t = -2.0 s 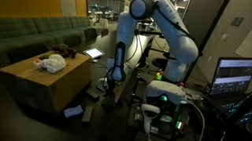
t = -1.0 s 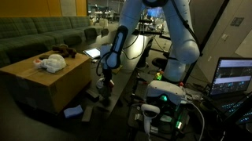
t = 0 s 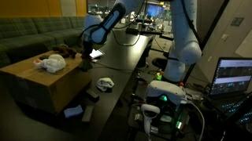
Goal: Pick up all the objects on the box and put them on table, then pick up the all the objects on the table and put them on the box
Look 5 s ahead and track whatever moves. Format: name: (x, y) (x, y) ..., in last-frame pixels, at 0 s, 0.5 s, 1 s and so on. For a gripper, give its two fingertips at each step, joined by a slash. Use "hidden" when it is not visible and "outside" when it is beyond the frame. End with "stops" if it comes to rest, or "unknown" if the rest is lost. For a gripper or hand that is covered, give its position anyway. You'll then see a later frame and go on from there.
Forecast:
red plush radish with green leaves: (86, 63) (77, 58) (70, 55) (69, 57) stops
gripper: (87, 58)/(86, 59) (79, 48)/(77, 49) (74, 50)/(73, 51) (73, 54)/(72, 55) (74, 50)/(68, 53) (70, 44)/(62, 48) (61, 43)/(51, 48) (55, 51)/(46, 58) (57, 57)/(49, 65) (60, 60)/(54, 69) (62, 62)/(57, 70)

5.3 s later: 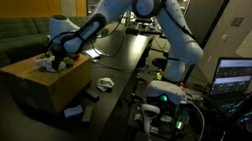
white plush toy: (50, 64) (45, 65) (40, 66) (52, 72) (74, 82) (86, 92) (90, 98) (91, 97) (91, 97) (93, 99) (95, 100)
gripper: (61, 64)/(57, 70) (57, 67)/(56, 69) (52, 69)/(52, 70) (64, 73)/(64, 73) (86, 82)/(86, 83) (95, 91)/(95, 92) (98, 98)/(98, 98) (98, 98)/(98, 98) (98, 96)/(98, 97) (100, 92)/(97, 98) (100, 85)/(95, 93)

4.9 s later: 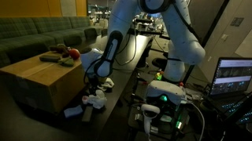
gripper: (100, 87)/(95, 95) (99, 83)/(93, 91) (96, 91)/(86, 100) (95, 99)/(84, 107) (94, 106)/(82, 113) (94, 110)/(81, 116) (94, 111)/(81, 116) (94, 110)/(81, 115) (96, 111)/(84, 115) (96, 111)/(84, 115) (94, 112)/(87, 114)

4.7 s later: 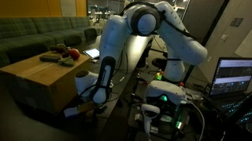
dark grey rectangular block: (89, 115) (89, 111) (89, 106) (90, 95) (88, 78) (81, 67) (70, 67) (59, 68) (52, 69) (49, 71) (49, 74)
gripper: (95, 111)/(86, 115) (94, 112)/(87, 114) (93, 108)/(85, 111) (93, 93)/(86, 97) (91, 74)/(85, 78) (82, 62)/(76, 65) (68, 58)/(62, 62) (58, 63)/(52, 67) (53, 68)/(48, 72) (51, 69)/(45, 73) (51, 65)/(41, 72)

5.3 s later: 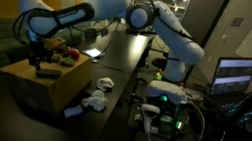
dark grey rectangular block: (50, 58) (50, 58) (50, 58) (50, 58) (50, 58) (50, 58) (49, 58) (47, 56) (48, 54) (53, 54) (60, 57)
gripper: (50, 62)/(40, 69) (51, 57)/(43, 63) (56, 53)/(50, 59) (58, 54)/(52, 59) (58, 55)/(53, 60) (58, 56)/(53, 61) (56, 57)/(53, 60) (55, 56)/(52, 59) (54, 53)/(51, 56) (58, 53)/(55, 55) (70, 53)/(67, 55)

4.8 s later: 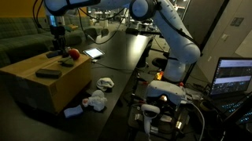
dark grey rectangular block: (56, 54) (67, 62) (79, 71) (88, 88) (90, 102) (87, 118) (85, 125) (84, 131) (83, 137) stops
gripper: (64, 52)/(62, 55) (78, 58)/(76, 60) (85, 71)/(84, 74) (93, 88)/(94, 91) (95, 102)/(97, 106) (92, 116)/(95, 123) (88, 125)/(90, 132) (85, 126)/(87, 133) (80, 120)/(82, 132) (72, 111)/(71, 123) (71, 104)/(68, 115)

